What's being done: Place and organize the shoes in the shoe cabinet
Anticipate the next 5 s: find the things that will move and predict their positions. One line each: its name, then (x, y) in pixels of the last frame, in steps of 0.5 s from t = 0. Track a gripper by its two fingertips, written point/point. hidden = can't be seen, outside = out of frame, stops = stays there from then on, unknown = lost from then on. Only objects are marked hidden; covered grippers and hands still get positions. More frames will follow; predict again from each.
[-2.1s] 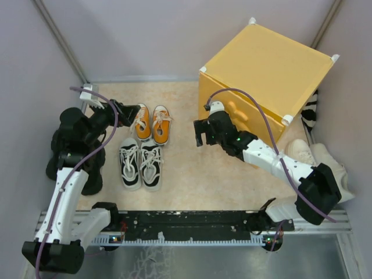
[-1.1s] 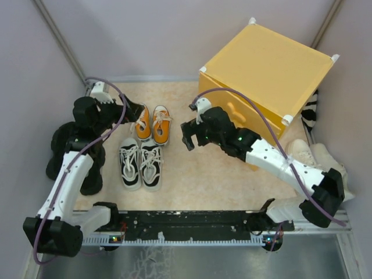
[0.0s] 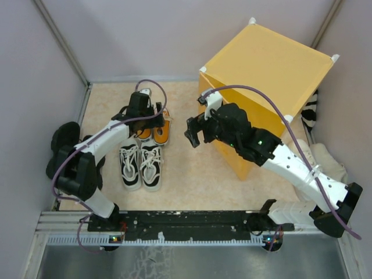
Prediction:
yellow cabinet door: (230, 127) (226, 128) (224, 129) (225, 128) (225, 129) (224, 129) (224, 129) (219, 130) (199, 131) (180, 130) (183, 131)
orange sneaker: (142, 122) (142, 122) (143, 122) (144, 123) (142, 120) (131, 106) (122, 92) (119, 87) (118, 80) (130, 65) (173, 76)
orange sneaker: (161, 125) (161, 125) (161, 125) (160, 125) (156, 121) (147, 107) (140, 93) (139, 90) (138, 83) (147, 71) (181, 87)
robot's left gripper: (148, 124)/(163, 122) (142, 119)/(159, 117) (145, 128)/(158, 127) (148, 130)/(159, 129) (151, 129)/(151, 129) (132, 99)/(132, 99) (131, 101)/(131, 101) (128, 98)/(128, 98) (126, 94)/(126, 94) (137, 72)/(137, 72) (169, 85)/(169, 85)
robot's right gripper: (186, 133)/(205, 121) (185, 134)/(203, 122) (185, 137)/(203, 125) (185, 137)/(203, 126) (185, 138)/(203, 126) (180, 138)/(197, 125) (199, 96)/(224, 87) (204, 117)/(227, 109) (187, 131)/(206, 118) (197, 120)/(219, 110) (238, 101)/(265, 98)

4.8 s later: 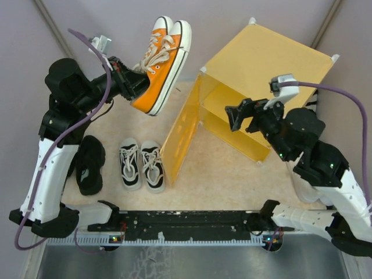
yellow cabinet door: (180, 130) (188, 131) (192, 131) (186, 131) stops
orange sneaker: (153, 60) (212, 108) (213, 123) (209, 136) (203, 160) (193, 182) stops
orange sneaker: (164, 69) (216, 123) (221, 136) (222, 149) (224, 170) (220, 184) stops
robot's left gripper: (156, 77)/(156, 77) (205, 121)/(205, 121) (216, 139)/(216, 139) (207, 143)/(207, 143) (206, 132)/(221, 144) (201, 109)/(218, 124) (147, 131)/(168, 133) (133, 154)/(146, 150) (134, 170)/(148, 164) (130, 170)/(145, 163) (139, 172)/(139, 172)
robot's right gripper: (227, 107)/(252, 101) (243, 100)/(270, 98) (265, 102)/(293, 101) (262, 101)/(290, 100) (255, 102)/(283, 100) (235, 115)/(260, 110) (212, 142)/(232, 134) (206, 145)/(225, 136) (204, 151)/(223, 142) (201, 150)/(219, 142) (201, 150)/(219, 141)

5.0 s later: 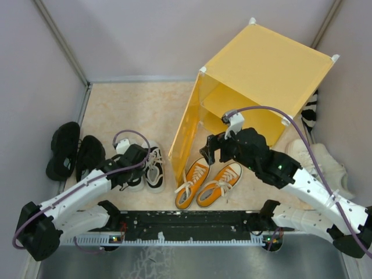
yellow cabinet door: (184, 131) (184, 131) (184, 131) (184, 131) (184, 131) (176, 127) (161, 118) (156, 110) stops
black-and-white sneaker: (132, 165) (135, 171) (135, 172) (135, 171) (109, 139) (79, 104) (70, 77) (141, 93) (171, 126) (171, 142) (171, 145)
black-and-white sneaker: (153, 167) (155, 168) (155, 168) (154, 165) (132, 134) (106, 99) (97, 74) (162, 99) (187, 136) (186, 152) (184, 157)
robot's left gripper: (139, 172)/(139, 172) (139, 176)/(148, 172) (141, 177)/(155, 171) (148, 177)/(148, 177) (134, 154)/(134, 154) (106, 123)/(106, 123) (95, 89)/(95, 89) (160, 99)/(160, 99) (172, 145)/(172, 145) (172, 155)/(172, 155) (171, 157)/(171, 157)
robot's right gripper: (201, 150)/(219, 141) (200, 151)/(218, 142) (199, 151)/(217, 143) (200, 154)/(218, 145) (196, 159)/(213, 150) (172, 155)/(187, 147) (162, 142)/(177, 135) (221, 121)/(241, 116) (236, 118)/(259, 114) (244, 116)/(268, 111) (245, 119)/(268, 113)

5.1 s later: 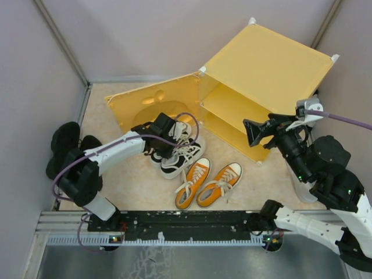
yellow cabinet door: (155, 107) (155, 99) (155, 97) (155, 99) (154, 103) (157, 112) (164, 122) (174, 127) (179, 129) stops
black-and-white sneaker: (171, 145) (167, 145) (178, 140) (192, 137) (194, 138) (202, 119) (213, 108) (218, 103) (220, 101) stops
black-and-white sneaker: (183, 157) (179, 158) (188, 156) (201, 153) (201, 156) (211, 138) (224, 124) (231, 117) (234, 115) stops
robot's left gripper: (170, 156)/(170, 156) (166, 156)/(166, 156) (171, 153)/(171, 153) (189, 149)/(189, 149) (187, 152)/(187, 152) (195, 136)/(195, 136) (210, 120)/(210, 120) (216, 107)/(216, 107) (216, 92)/(229, 102) (210, 90)/(225, 106) (141, 98)/(165, 106)
robot's right gripper: (245, 119)/(269, 113) (246, 120)/(269, 114) (243, 122)/(266, 116) (243, 122)/(266, 116) (243, 122)/(267, 116) (248, 117)/(272, 111) (248, 114)/(273, 108) (251, 114)/(276, 108) (251, 114)/(276, 109) (229, 124)/(252, 114) (191, 155)/(206, 141)

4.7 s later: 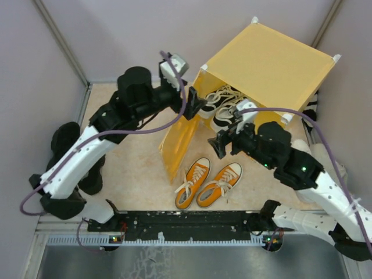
yellow cabinet door: (179, 129) (179, 129) (173, 126) (168, 122) (165, 121) (168, 123) (170, 124) (164, 118) (157, 104) (159, 91) (162, 87)
all-black shoe: (90, 165) (90, 165) (90, 165) (90, 165) (90, 165) (90, 165) (91, 163) (83, 139) (67, 100) (102, 98) (135, 125)
robot's left gripper: (188, 84)/(206, 100) (119, 118)/(143, 119) (95, 153)/(117, 146) (94, 168)/(114, 158) (80, 162)/(98, 149) (82, 169)/(98, 156) (97, 163)/(97, 163) (89, 139)/(89, 139) (77, 103)/(77, 103) (114, 102)/(114, 102) (153, 133)/(153, 133)
robot's right gripper: (209, 139)/(227, 126) (180, 156)/(193, 143) (163, 146)/(176, 134) (160, 138)/(173, 128) (160, 139)/(172, 129) (160, 139)/(173, 129) (163, 138)/(176, 129) (158, 130)/(171, 122) (154, 124)/(169, 117) (172, 115)/(189, 107) (196, 105)/(216, 96)

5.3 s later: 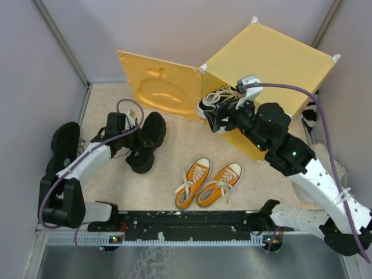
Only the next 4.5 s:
black-and-white sneaker: (220, 101) (220, 101) (220, 101) (220, 101) (222, 100) (223, 99) (226, 97) stops
all-black shoe: (147, 143) (148, 137) stops
robot's left gripper: (153, 144)/(153, 144) (155, 140)/(159, 138) (151, 134)/(166, 130) (166, 126)/(176, 130) (187, 121)/(200, 128) (199, 108)/(206, 112) (208, 105)/(210, 106) (207, 102)/(215, 106) (197, 106)/(210, 118) (214, 112)/(223, 126)
robot's right gripper: (206, 111)/(226, 101) (223, 112)/(246, 105) (224, 113)/(247, 106) (222, 110)/(246, 103) (236, 97)/(264, 90) (238, 104)/(266, 97) (239, 104)/(267, 98) (244, 104)/(272, 99) (241, 105)/(269, 99) (241, 105)/(269, 99)

